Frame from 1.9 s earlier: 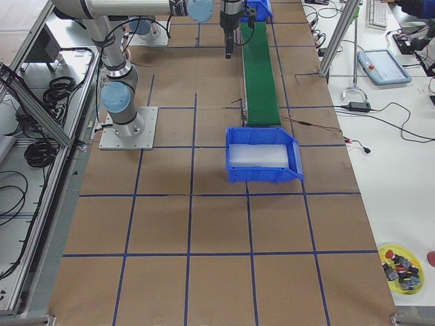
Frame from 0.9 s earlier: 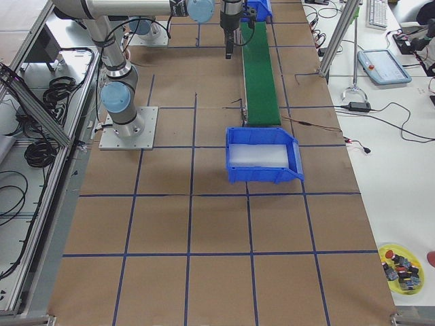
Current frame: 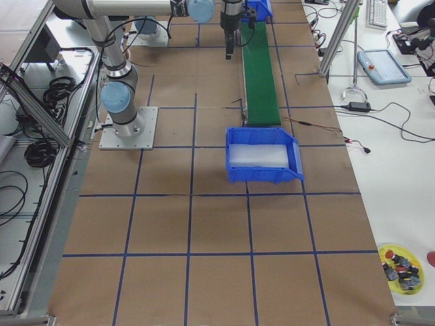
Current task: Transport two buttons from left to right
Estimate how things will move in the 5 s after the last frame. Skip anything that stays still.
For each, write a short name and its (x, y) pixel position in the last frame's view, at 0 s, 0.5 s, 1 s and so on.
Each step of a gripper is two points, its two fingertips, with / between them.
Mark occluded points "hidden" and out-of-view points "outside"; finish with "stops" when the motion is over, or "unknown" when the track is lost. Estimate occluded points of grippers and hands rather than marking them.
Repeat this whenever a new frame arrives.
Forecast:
robot's left gripper: outside outside outside outside outside outside/(234, 6) (232, 5)/(233, 13) (233, 6)/(234, 12) (234, 2)/(234, 6) outside outside

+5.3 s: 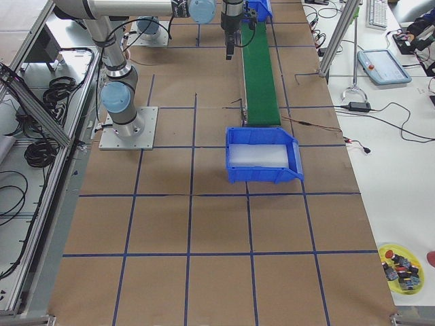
yellow-capped push button: hidden hidden (254, 28) (254, 31) (255, 33) (255, 35) (255, 37) (255, 40) (255, 43) (256, 45) (256, 48)
robot's left gripper: outside (253, 15)/(253, 18) (254, 29)/(254, 33) (256, 22)/(257, 29) (257, 5)/(258, 14) outside/(259, 4) outside outside outside outside/(249, 7) (249, 4)/(249, 11)

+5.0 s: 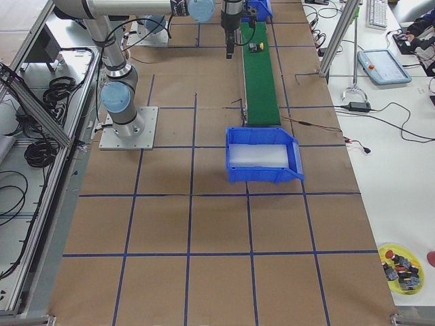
yellow-capped push button: (256, 48) (256, 50) (257, 53) (257, 55) (257, 58) (258, 60) (258, 63) (258, 66) (258, 68) (259, 71) (260, 74)
robot's left gripper: (249, 4)/(249, 11) (250, 5)/(251, 8) outside outside outside/(253, 1) (251, 17)/(253, 20) (252, 24)/(254, 27) (255, 26)/(256, 29) (256, 25)/(258, 29) (258, 16)/(261, 24) (253, 2)/(256, 10)
robot's right gripper: (228, 45)/(229, 58) (228, 45)/(229, 58) (228, 44)/(229, 58) (228, 44)/(229, 58) (228, 45)/(229, 58) (228, 45)/(228, 58) (228, 45)/(228, 59) (231, 46)/(232, 60) (237, 46)/(238, 59) (247, 46)/(249, 59) (251, 51)/(253, 65)

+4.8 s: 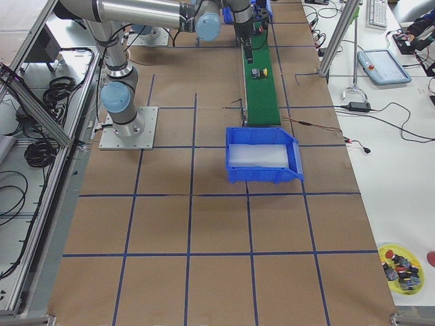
yellow-capped push button: (260, 73) (260, 76) (260, 79) (260, 82) (261, 85) (261, 88) (261, 90) (262, 93) (266, 104) (270, 117) (274, 130)
red-capped push button: (256, 30) hidden hidden hidden hidden hidden hidden hidden hidden hidden (258, 55)
robot's left gripper: (256, 6)/(260, 15) outside/(246, 4) outside outside stops
robot's right gripper: (249, 49)/(251, 63) (251, 57)/(253, 70) (253, 63)/(255, 76) (258, 70)/(260, 83) (264, 77)/(266, 90) (264, 81)/(266, 94) (262, 86)/(263, 99) (258, 94)/(259, 101) (262, 92)/(263, 97) (275, 100)/(275, 106) (275, 126)/(276, 134)

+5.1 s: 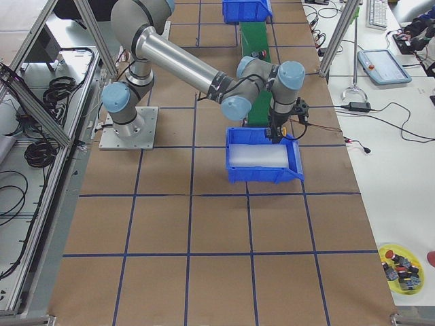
yellow-capped push button: (275, 133) (262, 144) (249, 156) stops
red-capped push button: (258, 55) (259, 58) (259, 60) (259, 63) (260, 66) (260, 68) (261, 71) (261, 74) (261, 77) (262, 80) (262, 83)
robot's right gripper: (271, 134)/(272, 142) (258, 148)/(260, 156) (245, 156)/(246, 163) (244, 153)/(245, 165) (247, 147)/(249, 164) (262, 131)/(263, 149) (270, 90)/(269, 106) (260, 53)/(260, 67) (254, 54)/(254, 68) (252, 58)/(252, 72) (255, 64)/(255, 77)

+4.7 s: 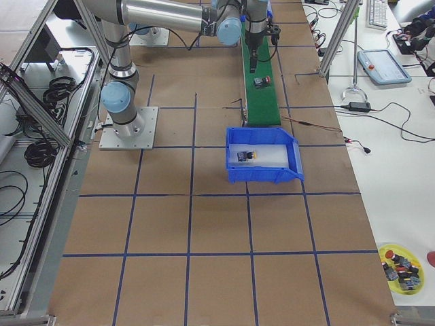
red-capped push button: (262, 81) (262, 85) (263, 88) (263, 91) (266, 93) (270, 94) (273, 108) (276, 131) (278, 148) (277, 152) (275, 157)
robot's right gripper: (252, 59)/(252, 73) (261, 66)/(261, 79) (265, 72)/(265, 85) (264, 83)/(264, 96) (262, 91)/(262, 102) (264, 92)/(264, 99) (276, 110)/(277, 118) (278, 134)/(279, 143) (273, 146)/(275, 155) (270, 152)/(271, 161) (272, 153)/(273, 163)

